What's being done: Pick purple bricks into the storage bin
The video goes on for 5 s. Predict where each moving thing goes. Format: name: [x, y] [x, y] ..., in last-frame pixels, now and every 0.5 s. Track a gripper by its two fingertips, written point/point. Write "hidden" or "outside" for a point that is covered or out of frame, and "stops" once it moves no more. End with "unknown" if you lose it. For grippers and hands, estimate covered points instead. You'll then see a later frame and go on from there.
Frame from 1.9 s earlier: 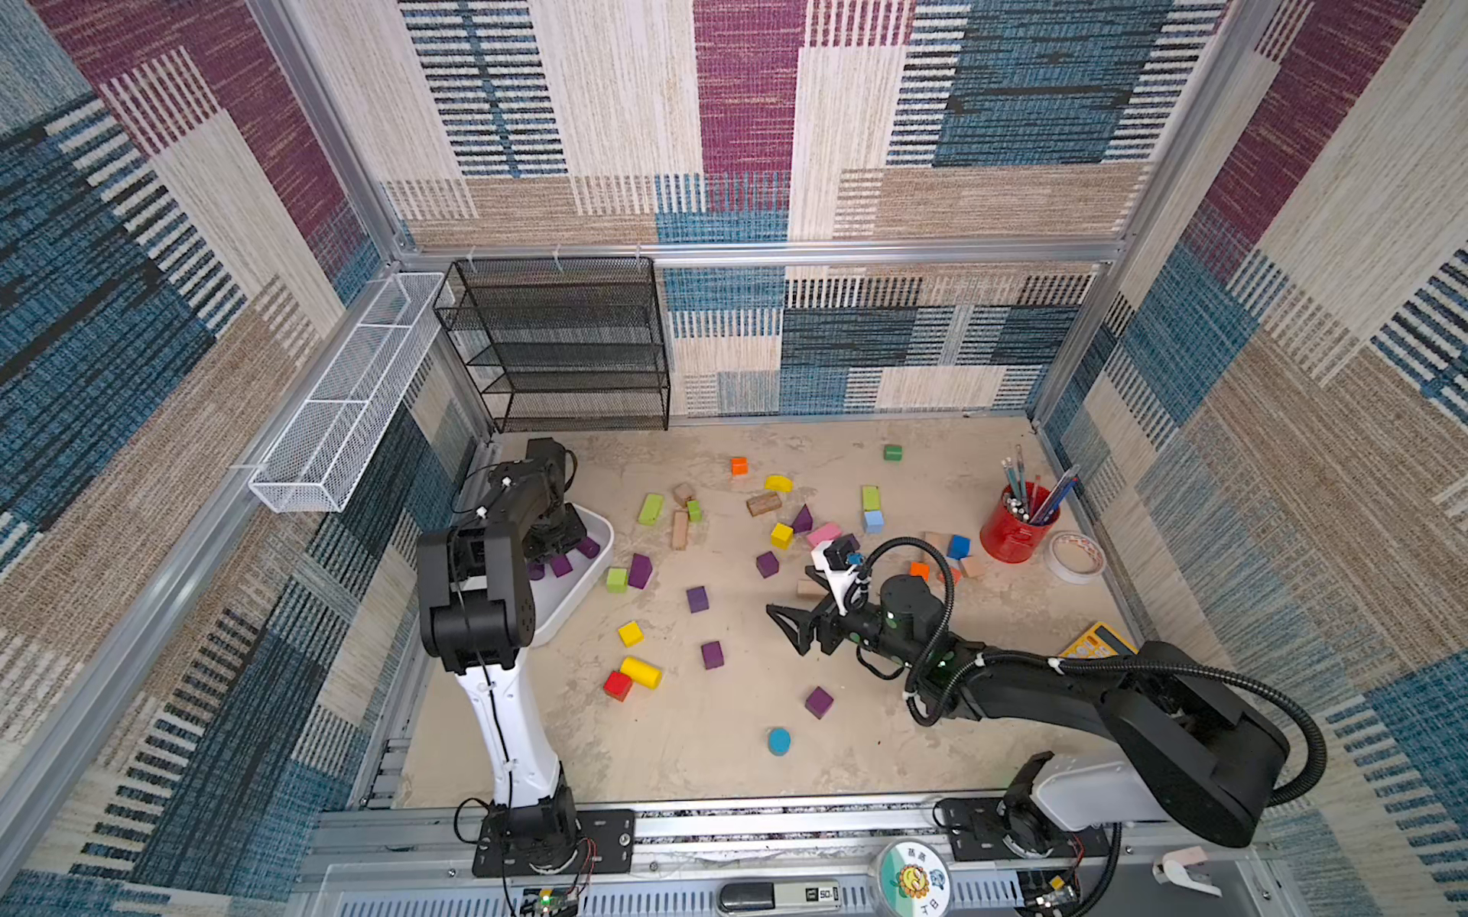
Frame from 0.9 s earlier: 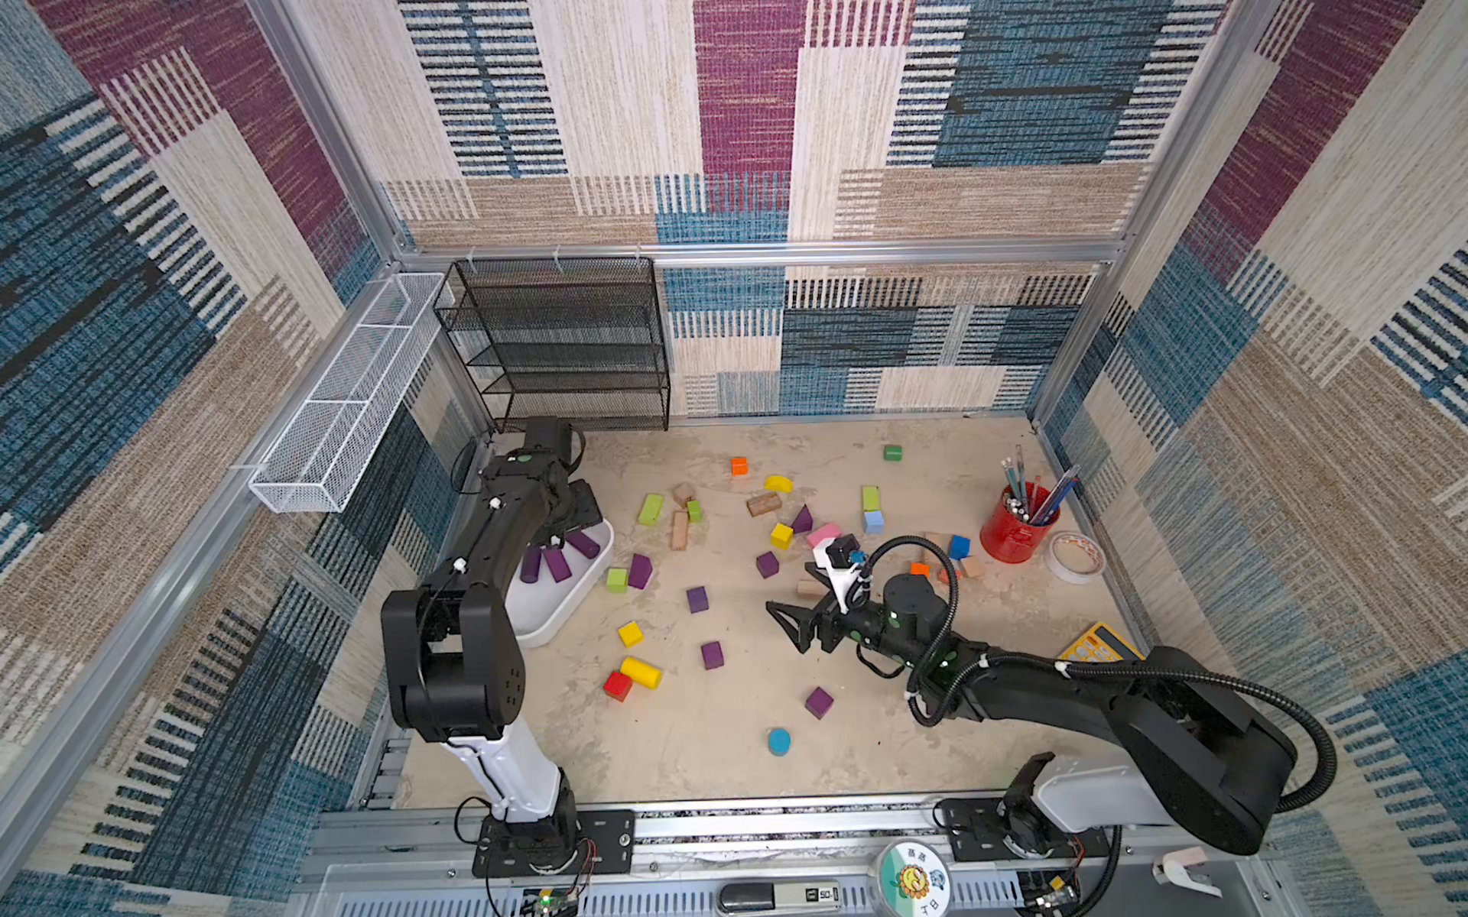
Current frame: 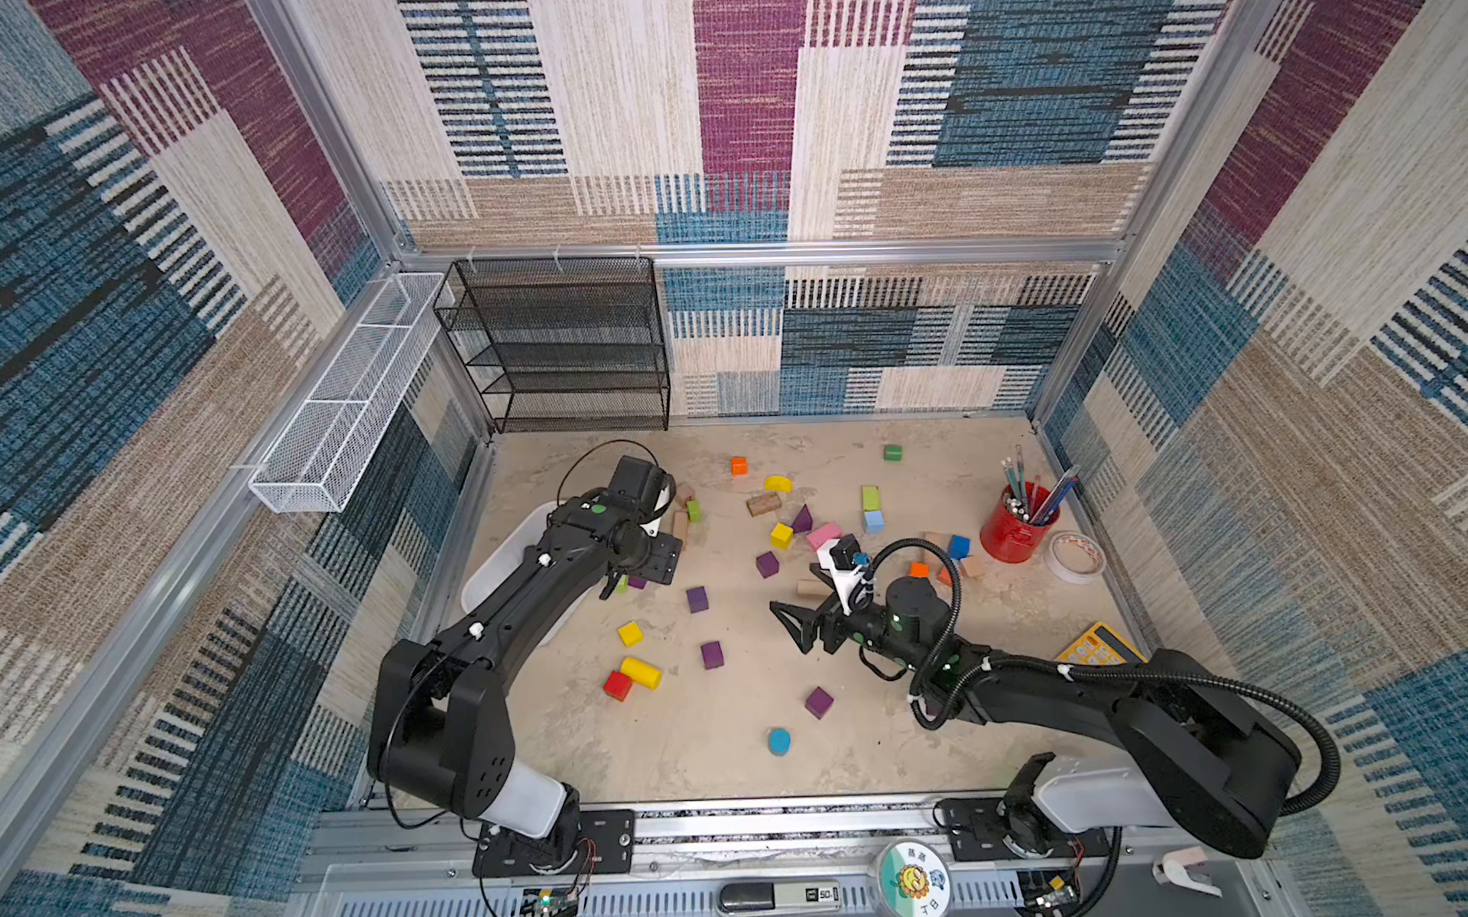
robot's left gripper: [624, 552]/[668, 564] [639, 561]/[682, 574] [630, 560]/[670, 570] [618, 562]/[658, 568] [622, 559]/[661, 565] [621, 558]/[659, 564] [627, 559]/[662, 567] [635, 564]/[658, 569] [639, 561]/[655, 564] [641, 543]/[658, 546] [608, 526]/[627, 528]

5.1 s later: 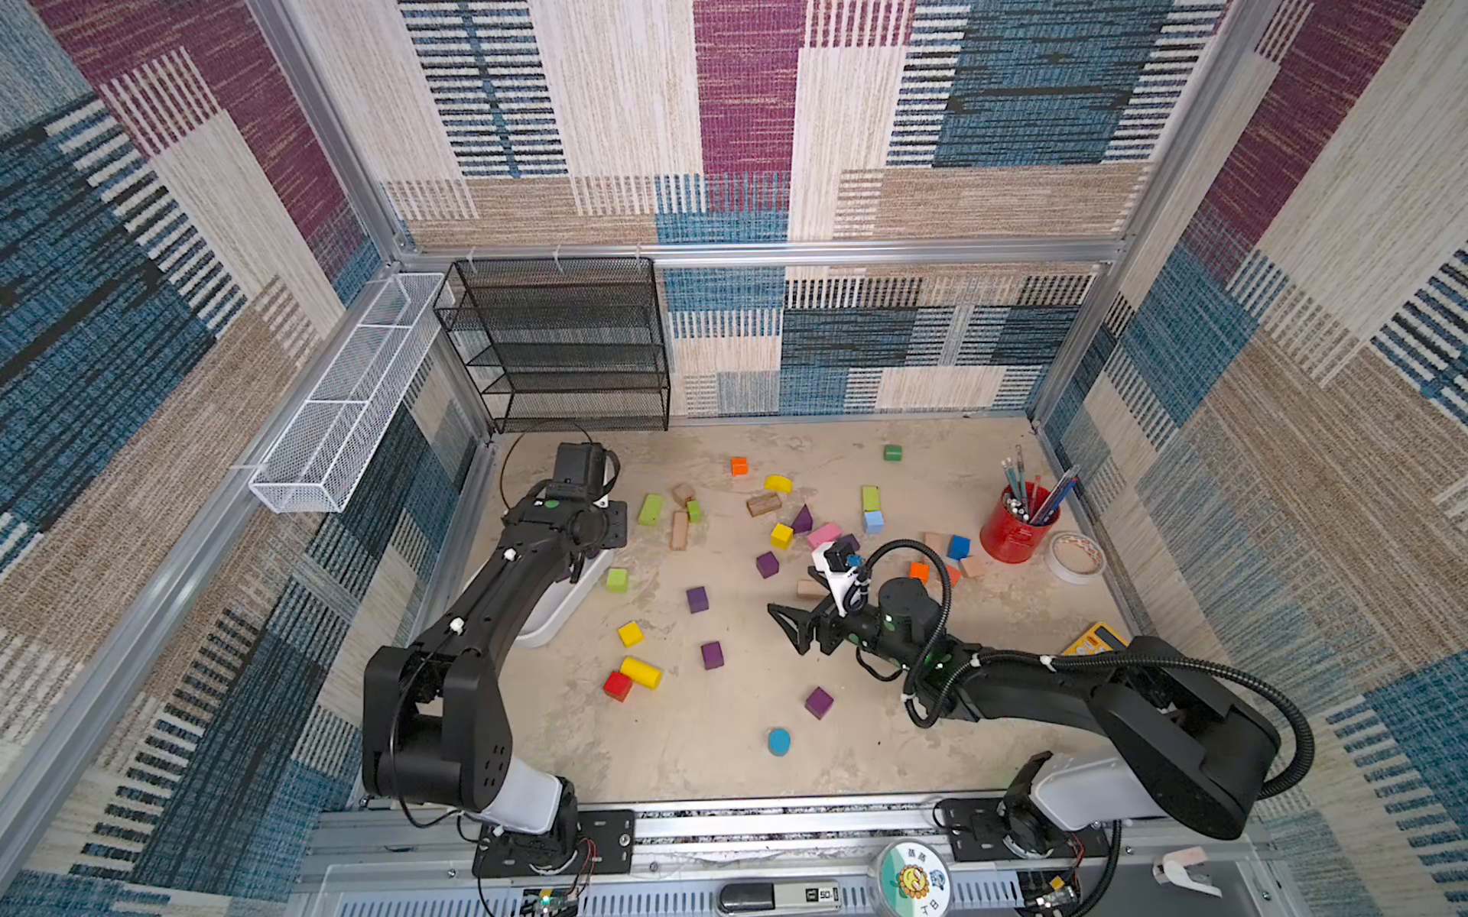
robot's left gripper: [592, 524]/[611, 524] [543, 535]/[562, 531] [548, 552]/[566, 548] [560, 558]/[577, 554] [561, 560]/[582, 555] [557, 554]/[584, 547] [561, 544]/[596, 535] [570, 535]/[611, 525] [613, 533]/[660, 529] [655, 548]/[702, 548] [671, 570]/[719, 569]
robot's right gripper: [769, 608]/[807, 572] [769, 607]/[807, 571] [767, 609]/[804, 572] [758, 600]/[799, 568] [782, 580]/[834, 561] stops

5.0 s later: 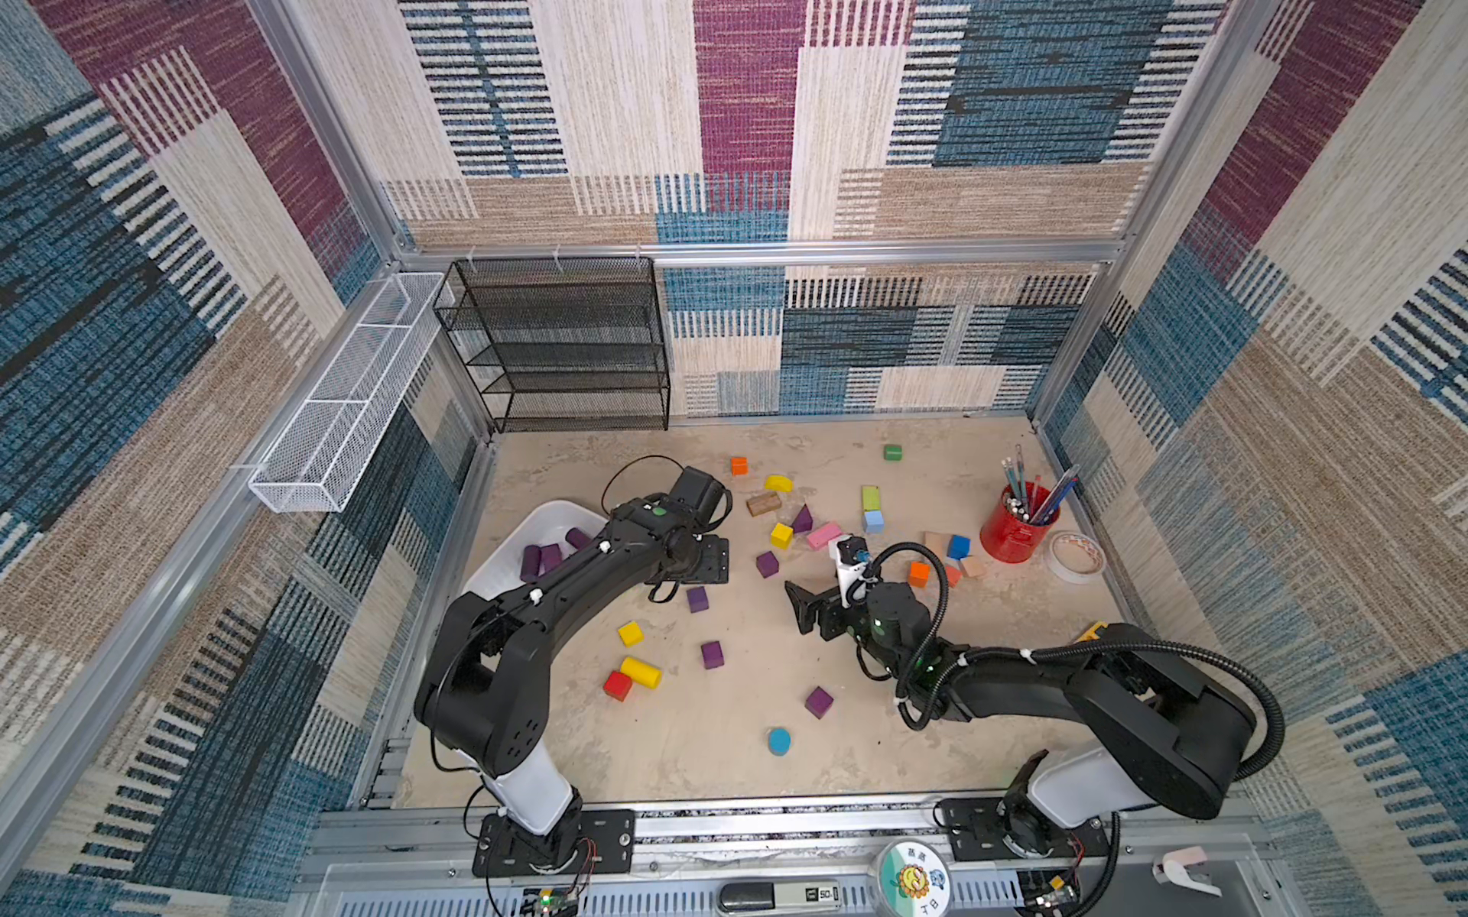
robot's left gripper: [671, 570]/[719, 569] [670, 582]/[716, 576] [668, 586]/[712, 580] [669, 586]/[710, 580] [677, 594]/[714, 588] [688, 598]/[712, 595] [689, 593]/[707, 590] [681, 569]/[699, 566] [617, 544]/[635, 536] [556, 541]/[573, 530] [533, 556]/[549, 544]

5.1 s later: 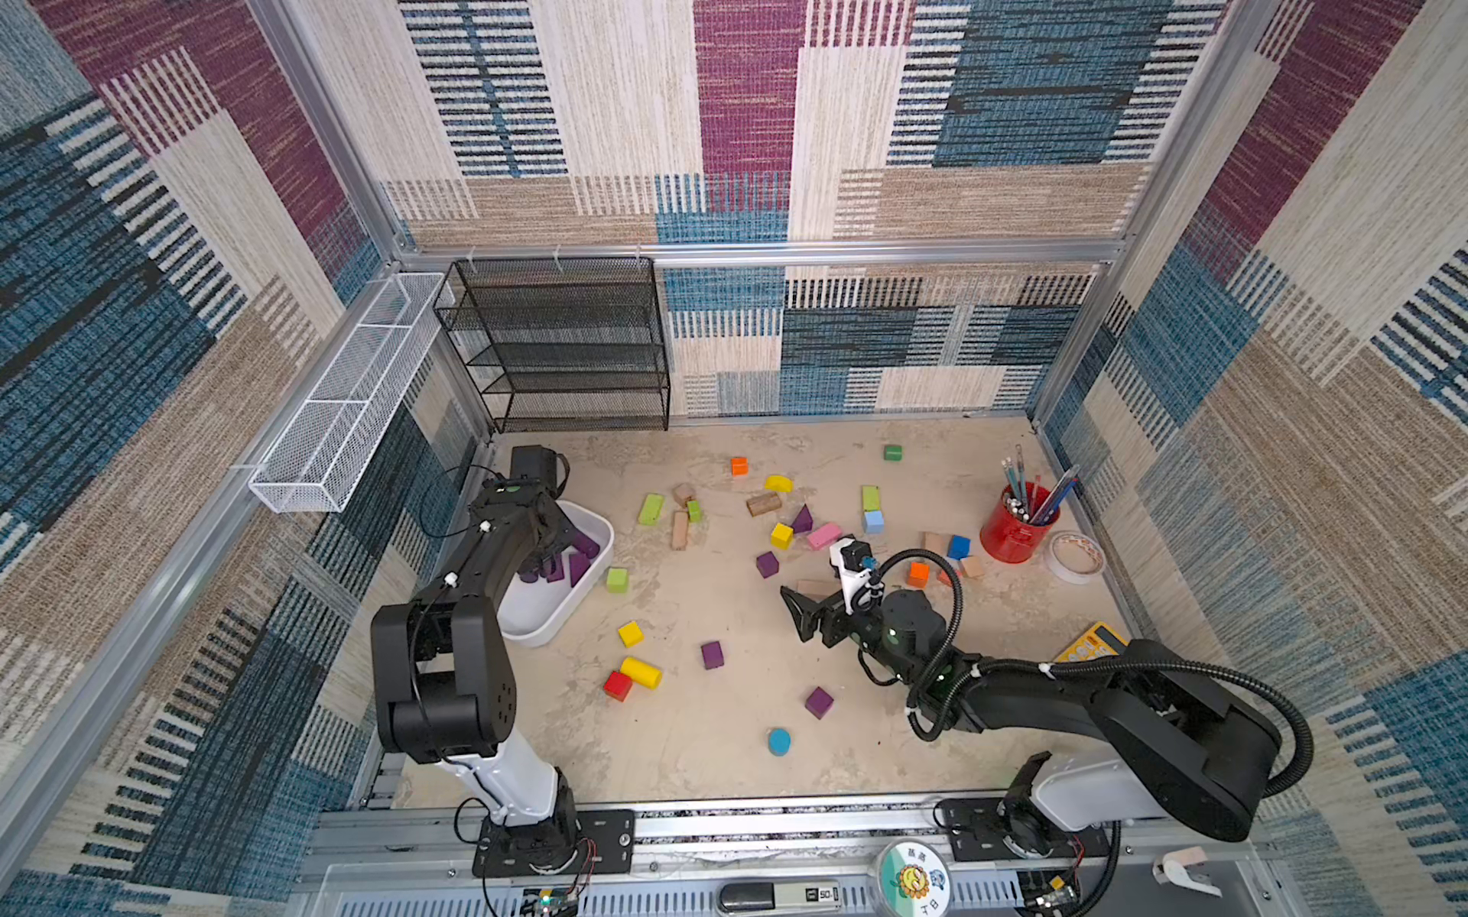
robot's left gripper: [533, 556]/[549, 545] [554, 563]/[570, 552] [562, 569]/[577, 557] [554, 562]/[572, 549] [555, 561]/[574, 548] [568, 545]/[589, 532] [596, 539]/[619, 530] [628, 550]/[652, 545] [646, 587]/[670, 579] [670, 628]/[700, 618] [687, 645]/[724, 636]
robot's right gripper: [782, 590]/[829, 563] [759, 607]/[799, 571] [757, 611]/[797, 573] [757, 612]/[797, 573] [757, 613]/[796, 574] [756, 613]/[796, 575] [756, 608]/[798, 572] [760, 601]/[803, 567] [769, 587]/[817, 561] [779, 582]/[830, 561] [799, 571]/[848, 557]

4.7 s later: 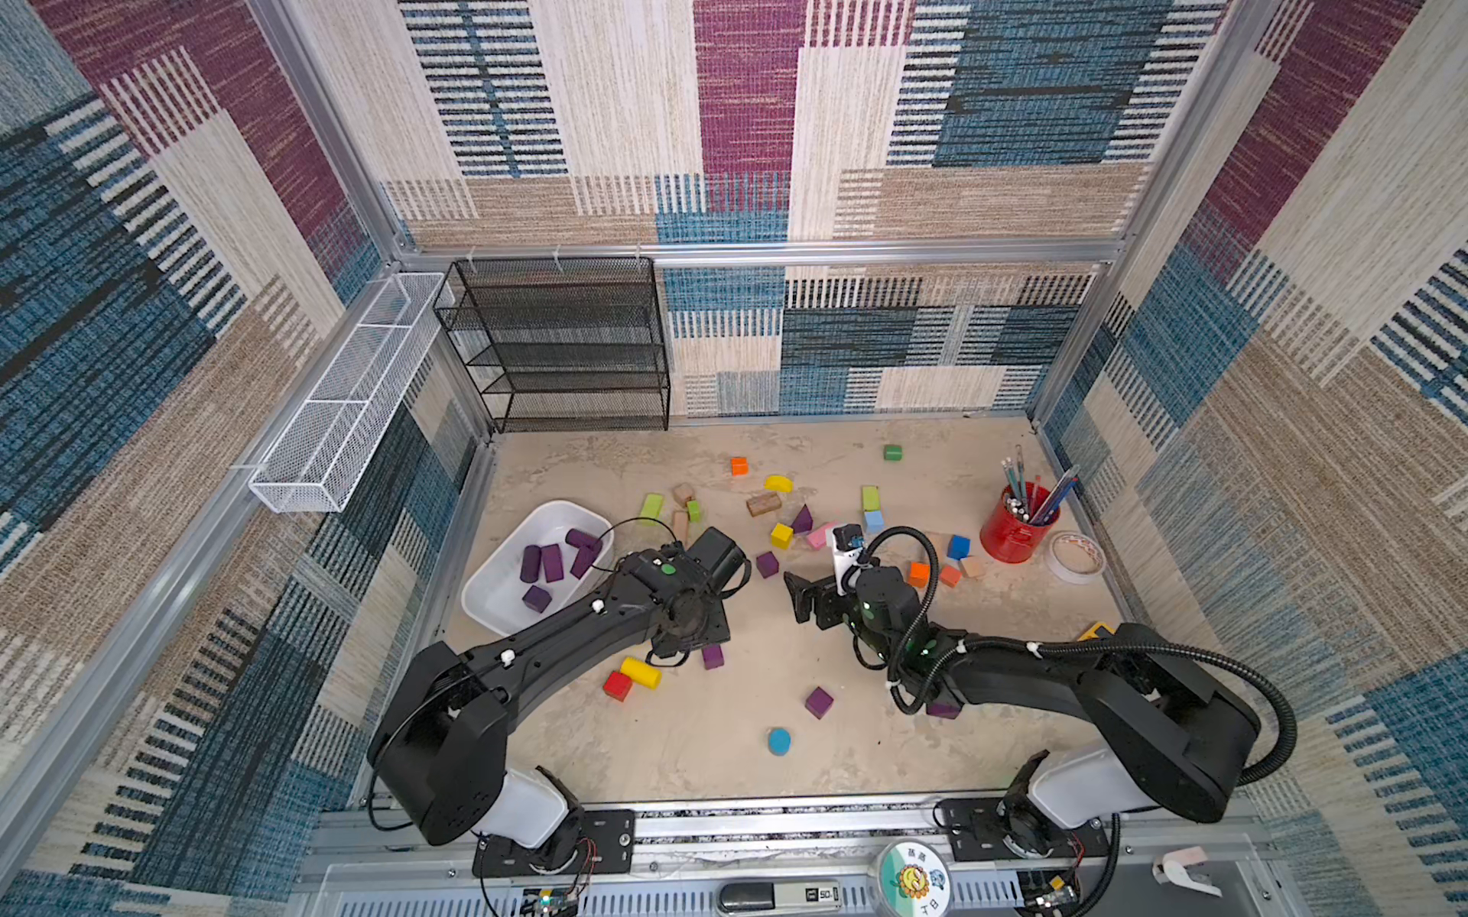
robot's left gripper: [679, 640]/[715, 630] [689, 646]/[727, 638] [698, 659]/[731, 651] [704, 660]/[724, 655] [696, 641]/[715, 636] [653, 612]/[672, 605] [602, 574]/[621, 563] [578, 570]/[594, 557] [559, 570]/[575, 557] [552, 557]/[568, 546] [553, 558]/[568, 548]
robot's right gripper: [787, 575]/[838, 557] [809, 572]/[853, 560] stops

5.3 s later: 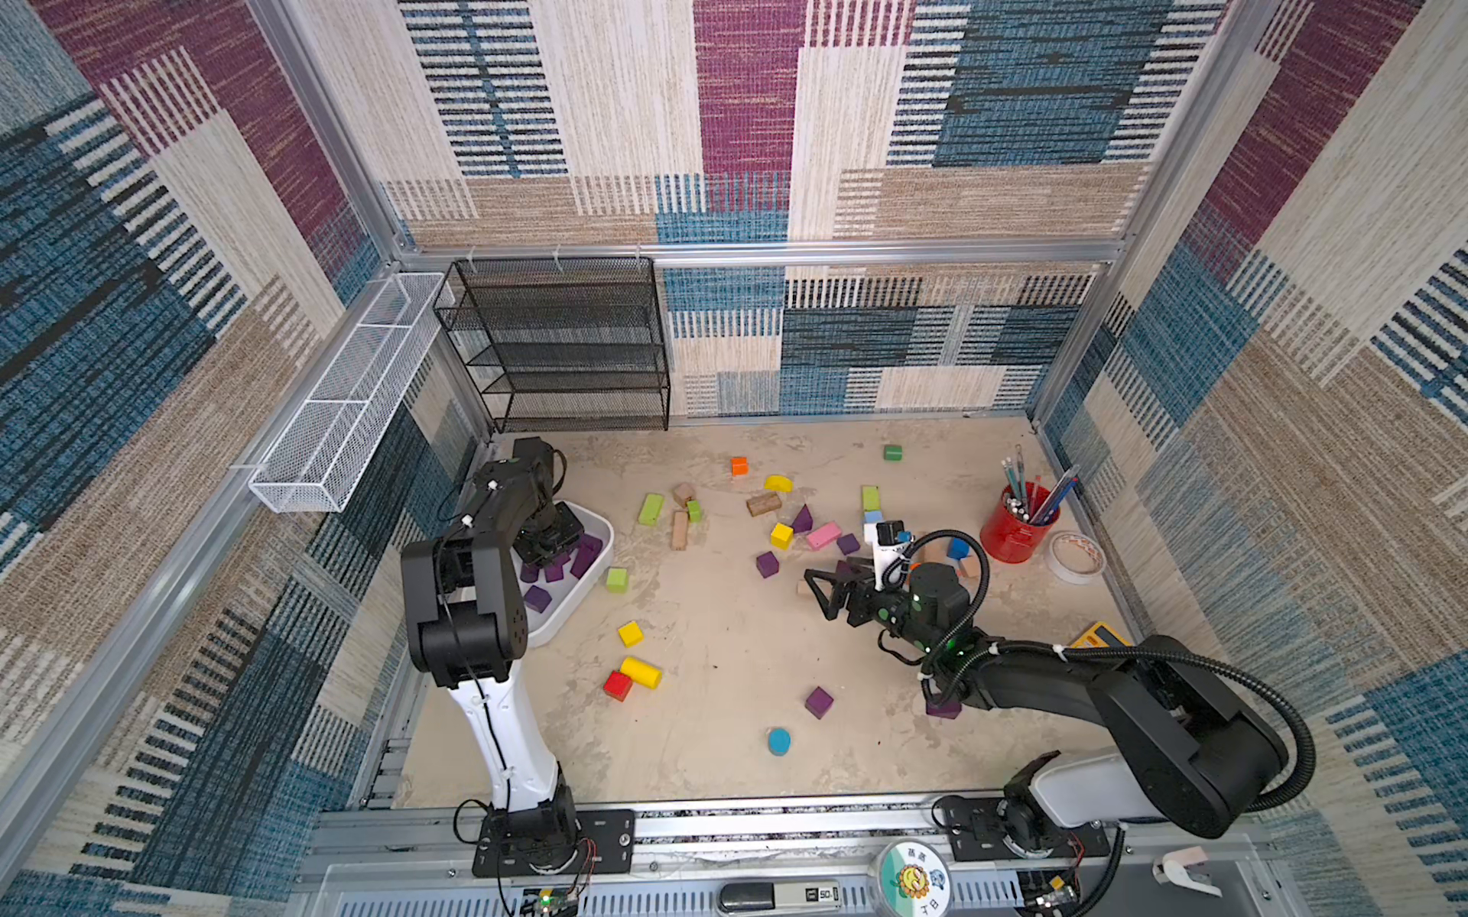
robot's left gripper: [551, 564]/[568, 553] [546, 563]/[569, 549] [536, 554]/[565, 537] [551, 553]/[582, 537] [599, 540]/[633, 531] [671, 532]/[705, 536] [729, 532]/[756, 546] [752, 532]/[774, 550] [761, 538]/[780, 559] [761, 554]/[778, 574] [766, 557]/[777, 571]

